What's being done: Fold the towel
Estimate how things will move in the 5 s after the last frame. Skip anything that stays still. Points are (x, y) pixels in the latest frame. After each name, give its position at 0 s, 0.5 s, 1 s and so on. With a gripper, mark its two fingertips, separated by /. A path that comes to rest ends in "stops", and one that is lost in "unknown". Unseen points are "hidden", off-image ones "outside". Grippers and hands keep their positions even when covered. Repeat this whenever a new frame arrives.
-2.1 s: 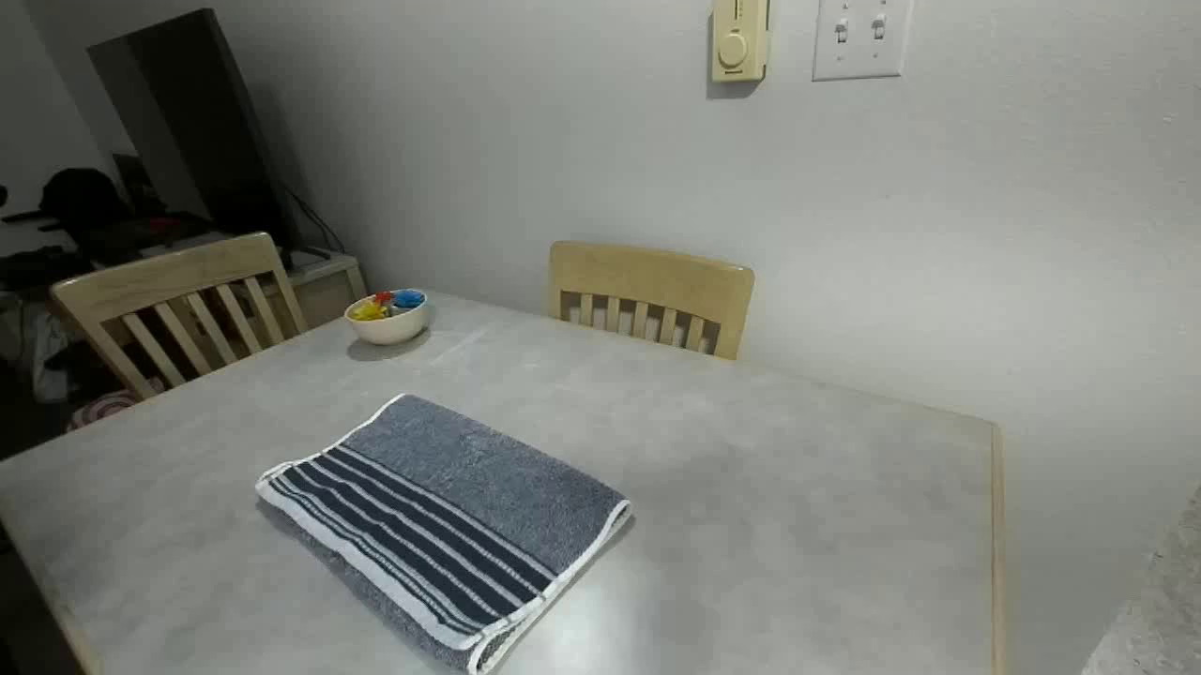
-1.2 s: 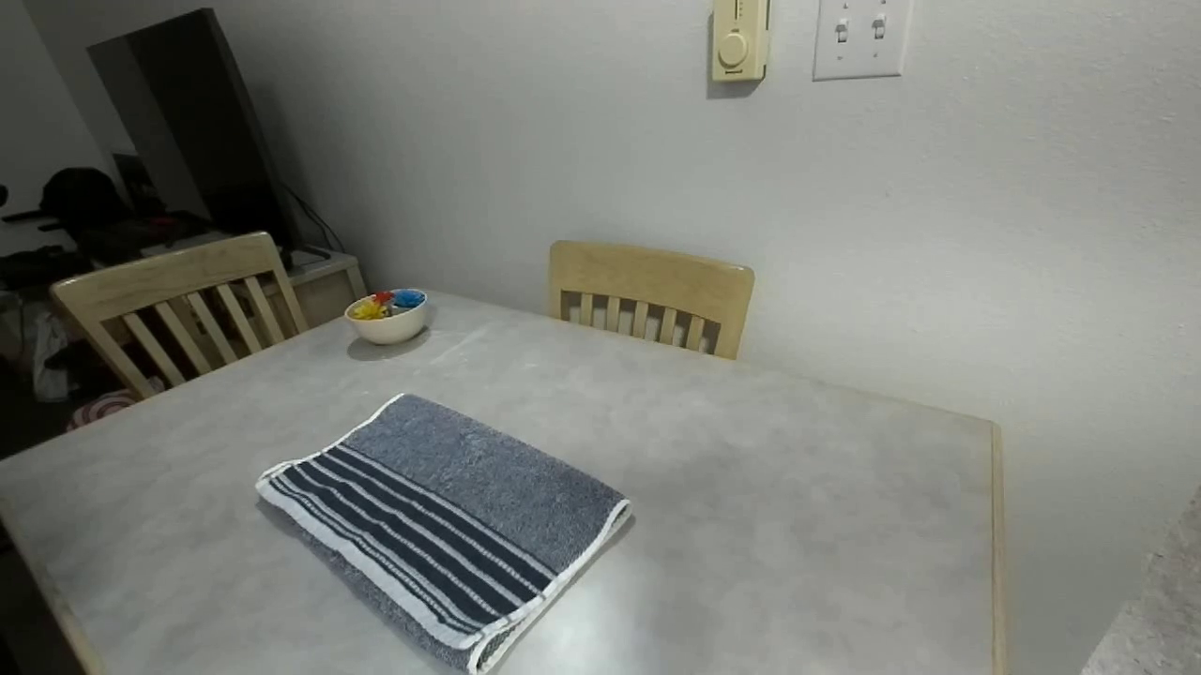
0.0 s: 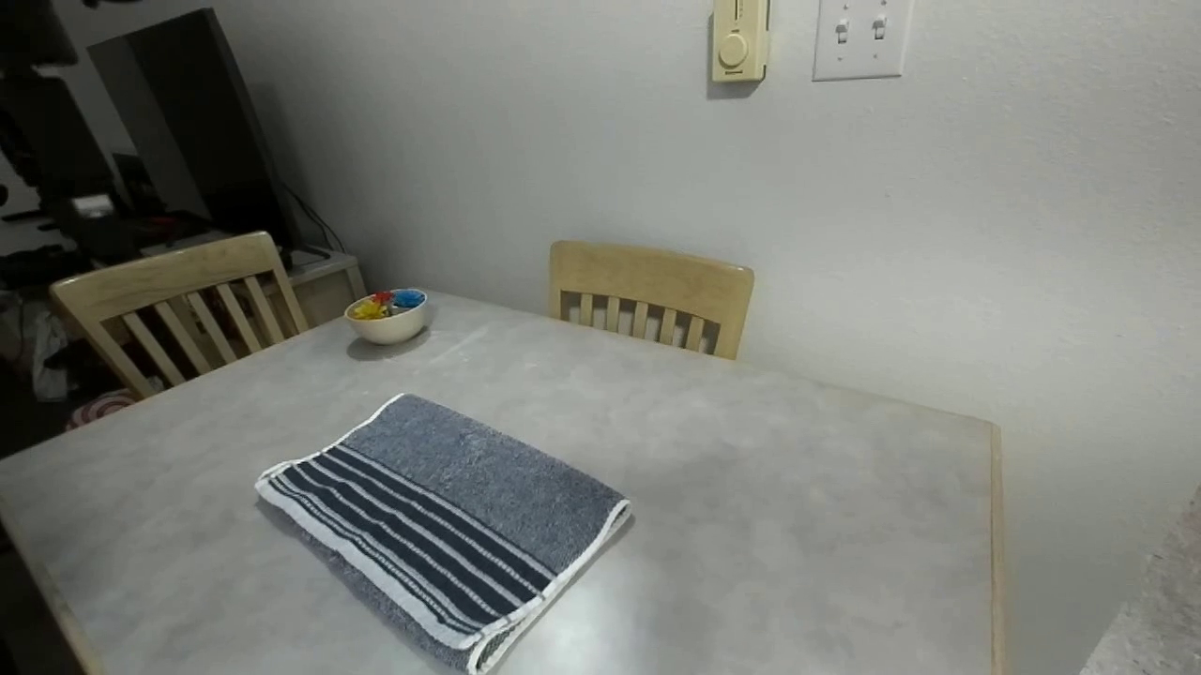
gripper: (118, 244)/(86, 231) (174, 336)/(132, 319) (227, 363)/(181, 345) (288, 430)/(237, 414) (287, 424)/(239, 407) (308, 442)/(274, 419) (311, 449)/(279, 426) (317, 447)/(286, 429) (337, 445)/(298, 434) (367, 451)/(323, 441) (357, 443)/(318, 427)

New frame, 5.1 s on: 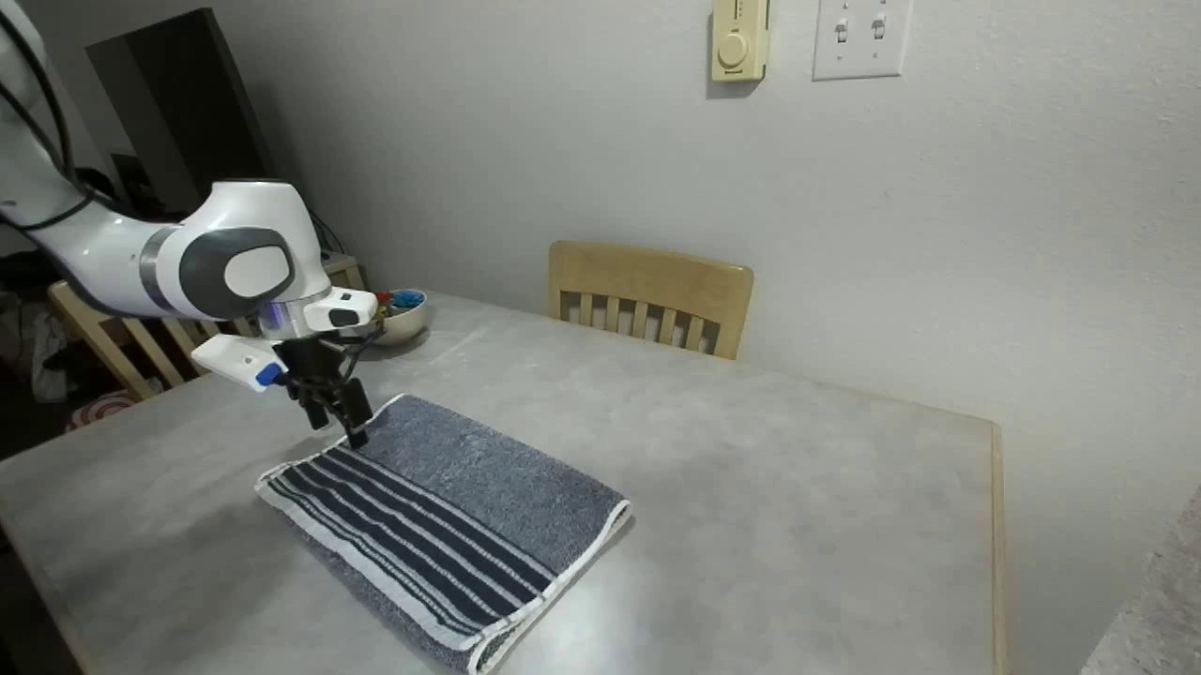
blue striped towel: (443, 523) (443, 523) (443, 523) (443, 523) (443, 523) (435, 520) (427, 517) (411, 511) (388, 502) stops
gripper: (359, 442)/(321, 425) (356, 443)/(326, 426) (350, 442)/(327, 427) (350, 447)/(330, 434) (350, 451)/(333, 441) (347, 451)/(337, 446) (332, 453)/(331, 452) (309, 447)/(306, 446) (286, 425)/(281, 425) (303, 393)/(297, 394) (333, 393)/(326, 393)

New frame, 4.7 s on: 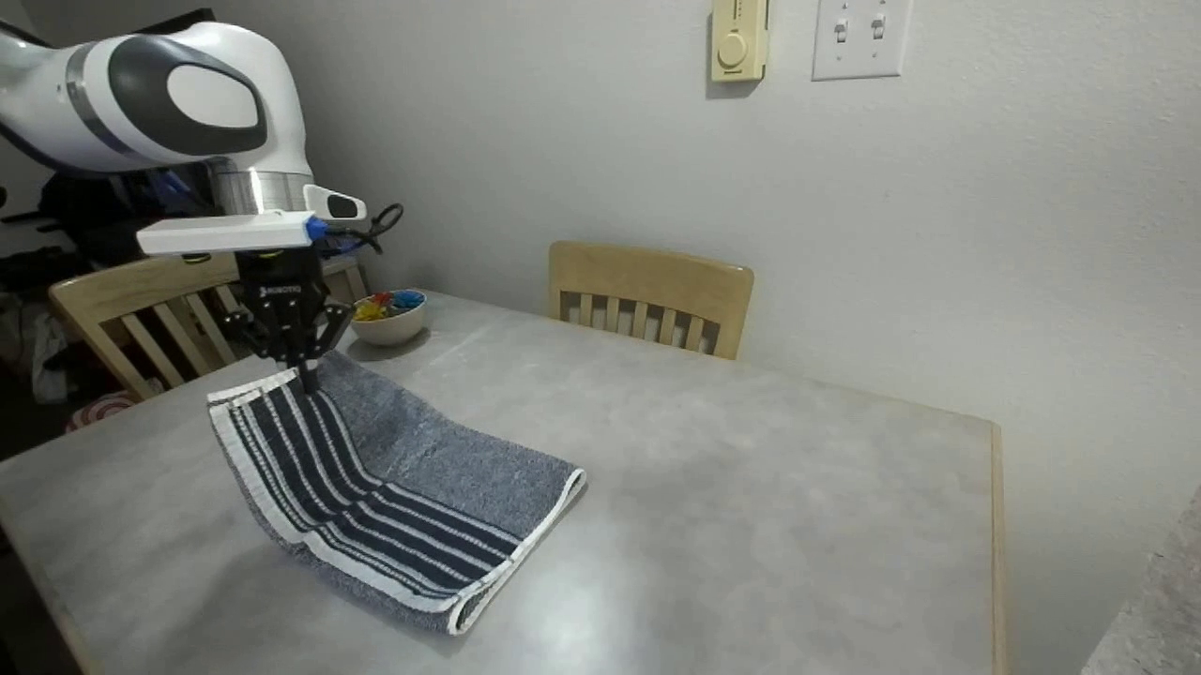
blue striped towel: (385, 493) (395, 498) (418, 522) (436, 540) (442, 545) (448, 551) (448, 548) (448, 544) stops
gripper: (312, 388)/(306, 389) (340, 407)/(333, 407) (385, 472)/(378, 472) (419, 485)/(412, 485) (459, 507)/(452, 507) (453, 526)/(447, 525) (461, 523)/(455, 522) (445, 502)/(439, 500) (450, 498)/(444, 496) (464, 486)/(459, 483) (459, 474)/(455, 471)

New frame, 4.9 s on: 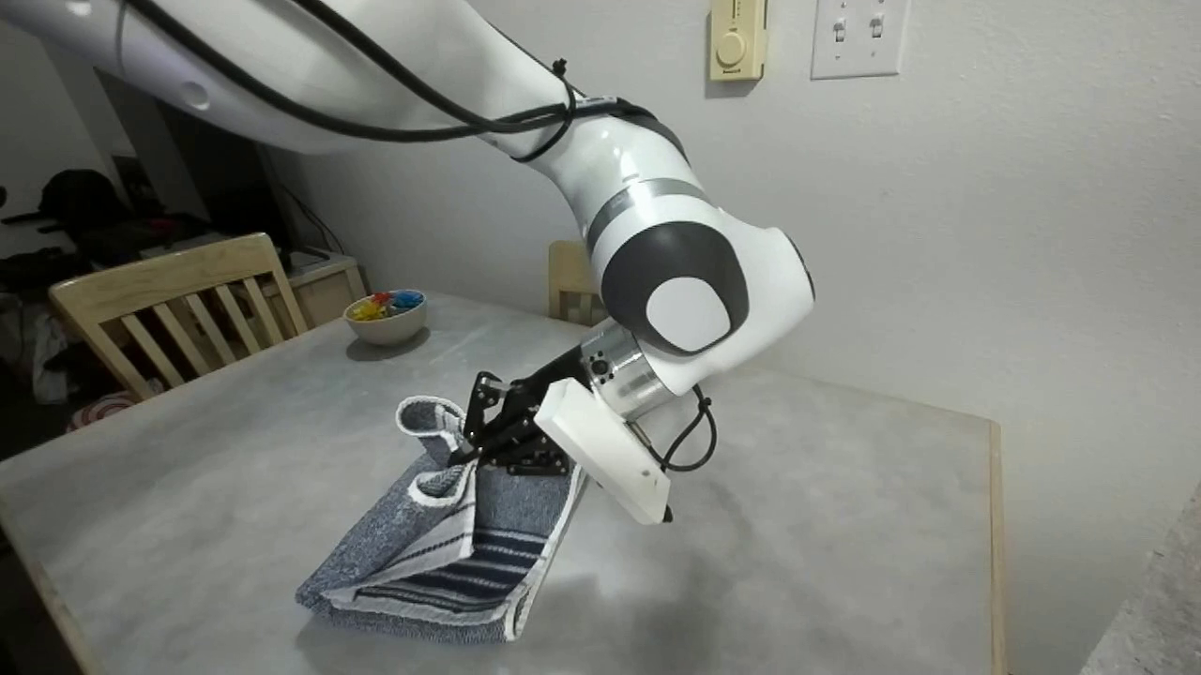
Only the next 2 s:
gripper: (458, 476)/(454, 472) (476, 481)/(471, 477) (501, 501)/(476, 472) (516, 497)/(456, 438) (441, 426)/(363, 369)

